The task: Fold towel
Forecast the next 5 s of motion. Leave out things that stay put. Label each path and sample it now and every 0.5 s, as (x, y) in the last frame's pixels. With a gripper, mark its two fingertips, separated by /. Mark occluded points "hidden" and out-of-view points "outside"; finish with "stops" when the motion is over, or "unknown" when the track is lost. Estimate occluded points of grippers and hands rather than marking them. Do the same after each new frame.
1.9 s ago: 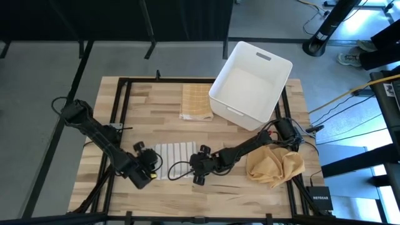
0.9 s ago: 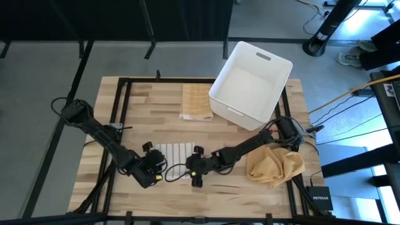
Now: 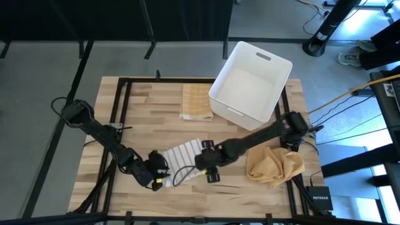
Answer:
white striped towel: (183, 162) (180, 161) (179, 162) (178, 163) (178, 163) (178, 164) (177, 166) (186, 150) (189, 128) (189, 110) (189, 101)
robot's left gripper: (169, 170)/(170, 175) (163, 153)/(165, 158) (160, 164)/(162, 169) (168, 156)/(169, 162) (183, 137)/(184, 146) (187, 131)/(186, 139) (185, 140)/(184, 146) (189, 138)/(189, 138) (188, 101)/(188, 101) (186, 86)/(186, 86) (188, 77)/(189, 77)
robot's right gripper: (204, 170)/(203, 161) (197, 164)/(201, 157) (196, 162)/(199, 155) (205, 155)/(208, 147) (212, 149)/(216, 141) stops

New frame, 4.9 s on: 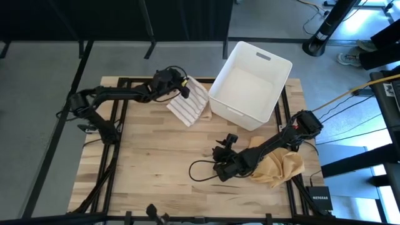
plain orange towel: (274, 163) (274, 163) (274, 163) (274, 163) (274, 163) (274, 163) (266, 163) (249, 162) (218, 168) (211, 170) (211, 171)
robot's left gripper: (188, 78)/(188, 78) (188, 76)/(189, 76) (189, 80)/(193, 85) (176, 114)/(176, 119) (180, 142)/(180, 146) (176, 161)/(176, 166) (177, 160)/(177, 165) (183, 162)/(183, 167) (187, 166)/(186, 171) (191, 172)/(190, 177) (183, 167)/(182, 172)
robot's right gripper: (213, 148)/(216, 140) (213, 148)/(216, 140) (213, 148)/(216, 140) (210, 149)/(213, 141) (217, 159)/(219, 150) (255, 183)/(257, 174) (263, 173)/(266, 166) (223, 165)/(223, 164) (207, 169)/(207, 168) (200, 154)/(200, 154) (202, 162)/(202, 161)

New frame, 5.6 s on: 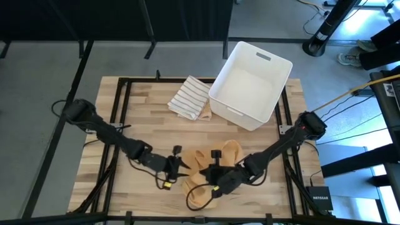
plain orange towel: (211, 172) (211, 172) (212, 172) (205, 161) (192, 142) (193, 139) (194, 147) (193, 152) (193, 154) (194, 156) (205, 167)
robot's left gripper: (190, 170)/(189, 176) (194, 169)/(192, 177) (196, 168)/(196, 169) (179, 149)/(179, 149) (147, 99)/(147, 100) (152, 122)/(152, 122) (168, 151)/(168, 151) (186, 174)/(186, 175) (188, 181)/(188, 181) (194, 186)/(194, 186) (180, 180)/(179, 187)
robot's right gripper: (200, 172)/(200, 172) (200, 169)/(200, 169) (199, 170)/(199, 170) (209, 161)/(209, 160) (213, 118)/(213, 117) (211, 134)/(211, 134) (216, 164)/(216, 164) (241, 185)/(242, 177) (192, 188)/(193, 179) (191, 183)/(191, 182) (222, 185)/(222, 185)

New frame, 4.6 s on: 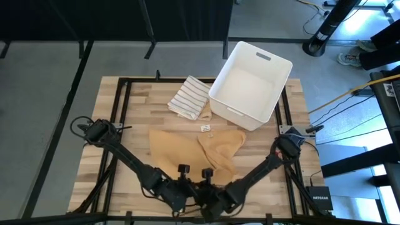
plain orange towel: (194, 157) (208, 170) (209, 170) (209, 170) (208, 169) (204, 162) (203, 140) (200, 126) (198, 139) (205, 162) (206, 161)
robot's left gripper: (196, 186)/(196, 188) (173, 175)/(172, 182) (145, 164)/(145, 170) (150, 164)/(151, 170) (153, 167)/(153, 167) (147, 145)/(148, 145) (142, 115)/(142, 115) (131, 101)/(131, 102) (142, 122)/(142, 122) (153, 157)/(153, 157) (156, 163)/(156, 163)
robot's right gripper: (194, 184)/(194, 184) (224, 186)/(224, 186) (223, 188)/(223, 188) (222, 186)/(222, 186) (220, 185)/(220, 185) (225, 171)/(225, 170) (244, 121)/(244, 120) (241, 120)/(241, 119) (232, 141)/(232, 141) (226, 177)/(226, 177) (221, 169)/(222, 168)

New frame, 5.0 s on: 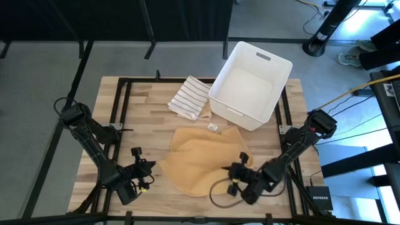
plain orange towel: (206, 161) (206, 164) (206, 168) (206, 169) (206, 169) (206, 169) (206, 169) (202, 161) (191, 145) (184, 124) (180, 99)
robot's left gripper: (156, 163)/(156, 163) (155, 163)/(156, 164) (156, 164)/(156, 165) (156, 164)/(156, 165) (156, 164)/(156, 164) (156, 164)/(156, 165) (156, 164)/(156, 164) (154, 154)/(154, 154) (136, 121)/(137, 122) (113, 80)/(113, 81) (89, 45)/(89, 45)
robot's right gripper: (221, 169)/(222, 168) (223, 189)/(225, 181) (226, 202)/(225, 191) (222, 221)/(218, 211) (223, 224)/(219, 218) (222, 219)/(219, 216) (214, 214)/(214, 213) (219, 183)/(219, 183) (236, 130)/(236, 129) (246, 77)/(246, 77) (258, 31)/(258, 30)

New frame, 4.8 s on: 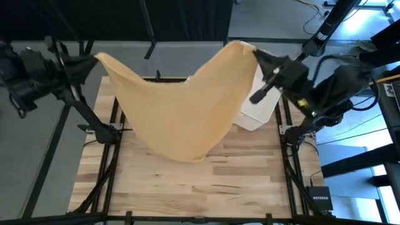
plain orange towel: (182, 108) (177, 87) (175, 109) (185, 162) (189, 175) (190, 175) (191, 170) (191, 165) stops
robot's left gripper: (99, 57)/(99, 57) (72, 27)/(72, 27) (102, 97)/(103, 98) (125, 192)/(125, 193) (131, 218)/(131, 219) (143, 193)/(143, 194) (146, 159)/(146, 159) (148, 150)/(148, 150) (142, 154)/(144, 158) (160, 168)/(163, 176) (153, 171)/(155, 178)
robot's right gripper: (253, 49)/(254, 49) (260, 12)/(260, 12) (238, 93)/(238, 93) (235, 184)/(235, 184) (240, 214)/(240, 214) (230, 188)/(230, 187) (231, 153)/(232, 153) (230, 150)/(230, 150) (236, 164)/(239, 159) (214, 148)/(219, 142) (212, 141)/(217, 136)

